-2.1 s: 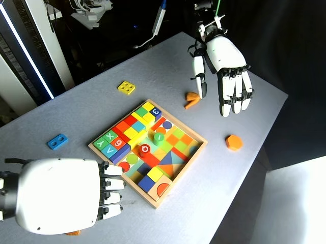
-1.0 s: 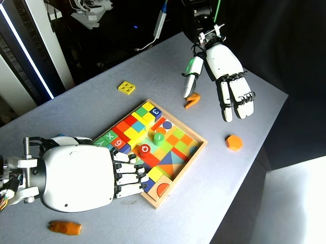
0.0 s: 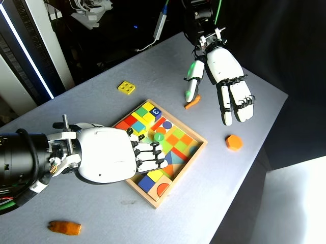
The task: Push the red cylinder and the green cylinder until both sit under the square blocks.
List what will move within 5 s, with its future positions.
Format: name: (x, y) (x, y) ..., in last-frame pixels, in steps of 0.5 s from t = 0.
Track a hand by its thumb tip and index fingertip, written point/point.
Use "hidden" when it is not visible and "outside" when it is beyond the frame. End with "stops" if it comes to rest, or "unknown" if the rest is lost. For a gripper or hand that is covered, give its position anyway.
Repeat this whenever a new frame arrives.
left robot hand: (118, 138)/(144, 137) (123, 141)/(147, 139) (126, 143)/(149, 141) (127, 145)/(150, 144) (127, 146)/(150, 145) (127, 147)/(151, 145) (127, 148)/(151, 146) (119, 153)/(144, 153) (122, 148)/(146, 147) (124, 143)/(148, 142) (127, 138)/(148, 134)

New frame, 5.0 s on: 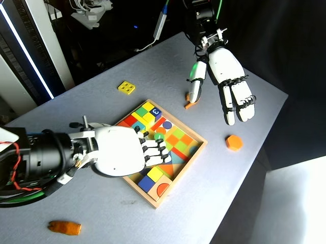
red cylinder: hidden hidden hidden hidden hidden (145, 148) (141, 152) (137, 154) (132, 157) (127, 160) (125, 161)
left robot hand: (127, 138)/(148, 134) (131, 140)/(152, 137) (131, 142)/(152, 139) (132, 143)/(153, 141) (132, 144)/(154, 141) (127, 146)/(151, 144) (122, 150)/(147, 148) (116, 151)/(143, 151) (110, 154)/(139, 154) (103, 155)/(132, 156) (101, 155)/(130, 157)

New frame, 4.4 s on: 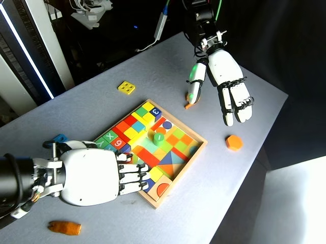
left robot hand: (104, 155)/(132, 156) (101, 155)/(130, 157) (99, 156)/(128, 158) (102, 150)/(130, 151) (105, 144)/(133, 145) (111, 138)/(137, 138) (120, 133)/(145, 130) (129, 127)/(152, 123) (136, 127)/(159, 123) (141, 131)/(166, 127) (142, 136)/(167, 132)
right robot hand: (192, 103)/(230, 126) (192, 103)/(230, 125) (193, 103)/(230, 125) (192, 103)/(229, 125) (192, 103)/(229, 125) (192, 104)/(229, 126) (193, 106)/(229, 128) (194, 109)/(230, 130) (193, 111)/(229, 132) (191, 113)/(228, 135) (190, 114)/(228, 135)

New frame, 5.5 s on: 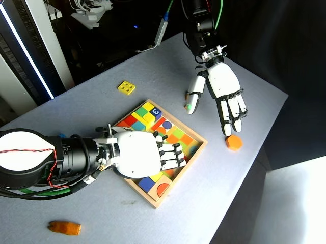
green cylinder: (159, 139) (158, 137) (158, 137) (158, 137) hidden hidden hidden hidden (157, 137) (154, 137) (150, 139)
left robot hand: (142, 140)/(167, 137) (140, 139)/(164, 135) (139, 138)/(162, 134) (139, 134)/(163, 129) (139, 132)/(163, 128) (139, 131)/(163, 126) (139, 132)/(161, 126) (138, 133)/(162, 128) (137, 134)/(162, 130) (135, 135)/(159, 130) (130, 139)/(156, 134)
right robot hand: (190, 113)/(228, 135) (192, 114)/(228, 135) (190, 113)/(227, 135) (188, 112)/(227, 134) (189, 113)/(227, 134) (190, 114)/(227, 134) (197, 115)/(227, 134) (195, 115)/(227, 134) (191, 114)/(227, 134) (193, 114)/(227, 134) (194, 114)/(227, 134)

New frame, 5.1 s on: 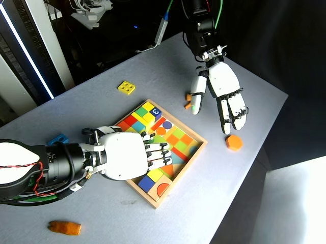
green cylinder: (149, 140) (144, 143) (139, 146) (134, 149) (132, 152) (130, 154) (130, 154) (130, 154) hidden hidden (133, 158)
left robot hand: (129, 140)/(155, 135) (124, 143)/(150, 138) (118, 145)/(145, 142) (113, 148)/(141, 146) (109, 149)/(138, 148) (106, 150)/(135, 149) (105, 149)/(134, 149) (105, 149)/(133, 148) (104, 139)/(132, 138) (101, 135)/(141, 144) (98, 132)/(149, 151)
right robot hand: (195, 114)/(228, 134) (195, 113)/(228, 133) (195, 113)/(227, 132) (195, 113)/(227, 132) (195, 113)/(227, 132) (195, 113)/(227, 132) (194, 113)/(226, 132) (194, 113)/(226, 132) (194, 112)/(225, 131) (194, 101)/(230, 119) (194, 90)/(235, 107)

